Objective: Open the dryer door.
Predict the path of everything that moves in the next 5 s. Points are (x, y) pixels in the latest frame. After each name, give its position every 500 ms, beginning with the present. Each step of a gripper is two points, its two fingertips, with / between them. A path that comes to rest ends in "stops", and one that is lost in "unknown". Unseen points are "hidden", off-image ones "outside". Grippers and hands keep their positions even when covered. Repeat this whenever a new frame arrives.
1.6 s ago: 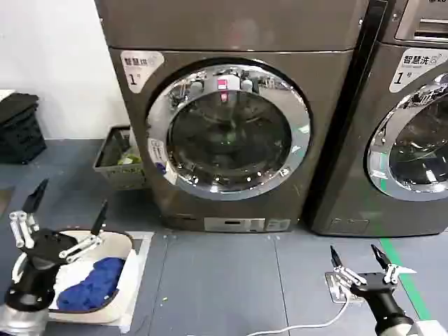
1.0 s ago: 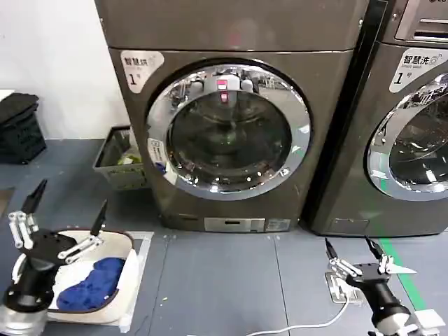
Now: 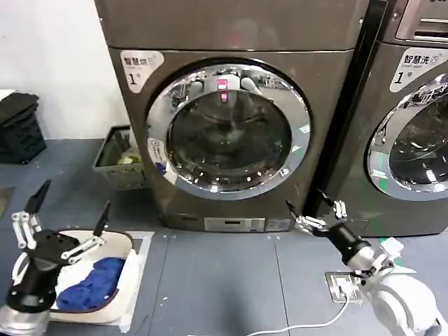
right gripper: (286, 200)/(318, 189) (267, 189)/(295, 176) (247, 179)/(271, 164) (229, 169)/(250, 153) (217, 165)/(239, 149) (207, 161)/(228, 145) (195, 158)/(216, 142) (181, 159)/(203, 142) (167, 158)/(189, 141) (157, 158)/(180, 141) (151, 160)/(173, 144)

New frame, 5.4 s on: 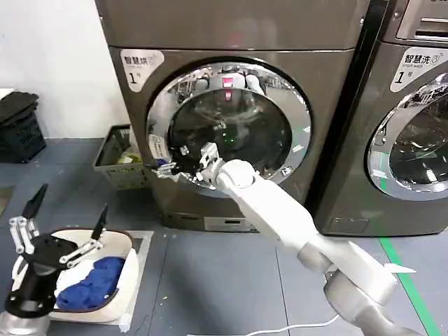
round chrome-rimmed glass dryer door: (229, 132) (228, 133) (225, 138) (223, 147) (222, 157) (225, 166) (231, 172) (235, 173) (237, 174) (243, 180) (270, 193)
left gripper: (47, 184)/(107, 204) (47, 184)/(108, 204) (52, 183)/(110, 202) (61, 178)/(115, 195) (67, 161)/(115, 180) (89, 158)/(130, 174) (118, 150)/(150, 173) (161, 155)/(186, 181) (195, 156)/(214, 187) (223, 156)/(238, 191) (250, 156)/(265, 195)
right gripper: (145, 165)/(169, 147) (142, 176)/(166, 154) (143, 193)/(164, 166) (148, 217)/(164, 182) (146, 236)/(170, 197) (155, 260)/(178, 211) (170, 275)/(191, 221) (210, 240)/(226, 196) (282, 216)/(303, 185) (368, 219)/(394, 195) (426, 232)/(447, 210)

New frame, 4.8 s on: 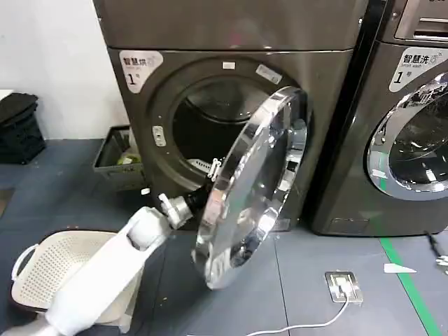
round chrome-rimmed glass dryer door: (251, 186) (298, 204) (341, 204) (384, 204) (384, 196) (385, 189) (385, 184) stops
left gripper: (239, 157)/(253, 193) (267, 155)/(283, 197) (294, 161)/(311, 200) (321, 167)/(339, 203) (332, 170)/(347, 206) (342, 172)/(356, 210) (326, 174)/(342, 210) (249, 168)/(276, 196) (169, 174)/(199, 185) (97, 211)/(131, 209) (78, 237)/(110, 224)

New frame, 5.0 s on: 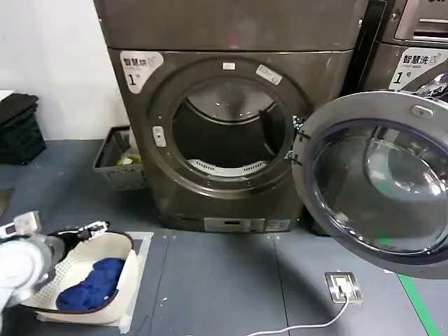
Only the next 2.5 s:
left gripper: (78, 237)/(110, 224) (79, 245)/(110, 230) (79, 253)/(109, 236) (80, 262)/(109, 242) stops

